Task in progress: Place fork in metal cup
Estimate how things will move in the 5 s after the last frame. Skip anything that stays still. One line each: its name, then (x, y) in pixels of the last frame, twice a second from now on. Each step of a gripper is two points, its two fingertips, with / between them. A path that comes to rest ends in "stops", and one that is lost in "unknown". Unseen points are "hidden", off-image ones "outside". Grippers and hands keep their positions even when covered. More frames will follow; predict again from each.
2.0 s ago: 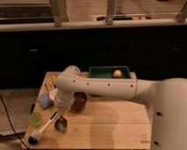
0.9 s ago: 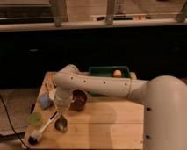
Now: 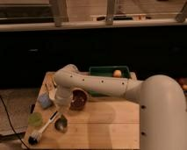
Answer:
small metal fork: (62, 122) (61, 123) (61, 124) (62, 125) (62, 125) (67, 124) (70, 123) stops
robot's right gripper: (62, 115)/(60, 116) (60, 118)/(58, 119) (59, 122)/(58, 122) (62, 123)/(58, 125) (68, 121)/(50, 128) (70, 120)/(46, 129) (69, 120)/(46, 129) (69, 120)/(45, 129) (68, 118)/(44, 129) stops

